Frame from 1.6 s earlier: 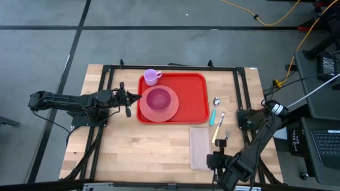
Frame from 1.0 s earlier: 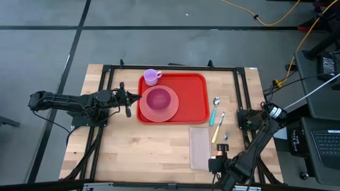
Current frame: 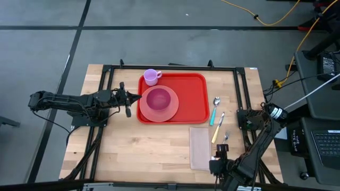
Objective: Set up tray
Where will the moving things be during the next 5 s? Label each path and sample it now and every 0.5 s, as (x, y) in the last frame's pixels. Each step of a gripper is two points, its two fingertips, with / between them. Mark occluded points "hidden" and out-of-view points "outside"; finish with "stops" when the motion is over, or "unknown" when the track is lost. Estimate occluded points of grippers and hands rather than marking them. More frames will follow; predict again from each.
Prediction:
robot's right gripper: (216, 167)/(215, 157) (215, 173)/(214, 163) (214, 175)/(211, 166) (212, 171)/(208, 164) (213, 169)/(210, 162) (214, 169)/(210, 163) (212, 169)/(209, 163) (211, 167)/(208, 162) (210, 166)/(206, 161) (209, 167)/(206, 162) (207, 165)/(207, 165)

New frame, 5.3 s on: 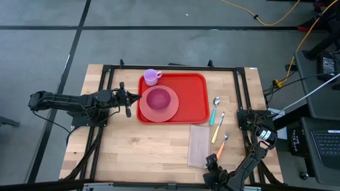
folded pale napkin: (199, 146) (197, 146) (194, 144) (192, 139) (191, 132) (198, 121) (202, 108) (199, 95) (194, 84) (193, 75) (191, 81)
robot's right gripper: (207, 165)/(207, 165) (205, 164)/(205, 163) (200, 157)/(200, 156) (197, 144)/(197, 143) (202, 130)/(202, 130) (209, 120)/(209, 119) (214, 103)/(214, 102) (207, 89)/(208, 89) (200, 77)/(200, 76) (199, 68)/(199, 68) (195, 75)/(195, 74)

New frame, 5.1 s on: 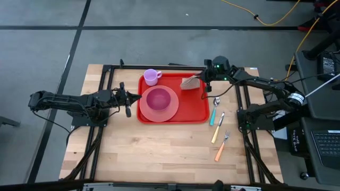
folded pale napkin: (190, 83) (190, 86) (190, 90) (190, 93) (191, 94) stops
robot's right gripper: (195, 76)/(195, 76) (196, 85)/(196, 85) (196, 94)/(196, 94) (195, 99)/(195, 99) (197, 101)/(196, 101) (197, 103)/(197, 100) (197, 103)/(197, 101) (197, 105)/(197, 101) (197, 104)/(197, 102) (197, 106)/(197, 100) (196, 104)/(196, 97)

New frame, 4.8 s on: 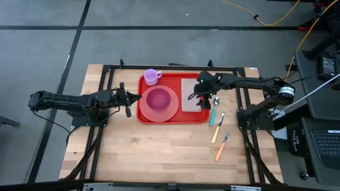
robot's left gripper: (142, 96)/(142, 96) (142, 96)/(142, 96) (137, 98)/(137, 98) (134, 101)/(134, 101) (131, 97)/(131, 97) stops
robot's right gripper: (197, 105)/(197, 98) (196, 101)/(197, 96) (197, 101)/(197, 101) (188, 105)/(188, 104) (188, 104)/(188, 103) (192, 105)/(192, 104) (206, 107)/(206, 106) (208, 108)/(208, 108) (208, 108)/(208, 108) (208, 107)/(208, 107) (210, 110)/(210, 110)

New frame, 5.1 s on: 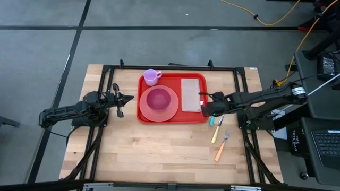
robot's right gripper: (212, 110)/(212, 110) (214, 113)/(214, 113) (215, 110)/(217, 110) (214, 111)/(219, 111) (215, 121)/(220, 121) (217, 135)/(223, 136) (216, 146)/(222, 147) (218, 148)/(224, 148) (218, 148)/(224, 148) (217, 149)/(223, 149) (218, 149)/(221, 149)

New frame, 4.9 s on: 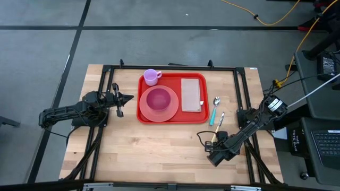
orange-handled fork: hidden hidden hidden (223, 132) (220, 125) (214, 116) (205, 108) (197, 100) (193, 96) (191, 95) (190, 94)
robot's right gripper: (218, 149)/(221, 149) (218, 148)/(220, 148) (219, 146)/(221, 147) (222, 141)/(224, 141) (223, 128)/(225, 127) (216, 124)/(217, 123) (206, 115)/(207, 114) (195, 103)/(196, 102) (193, 95)/(194, 95) (190, 96)/(191, 96) (189, 97)/(191, 97)

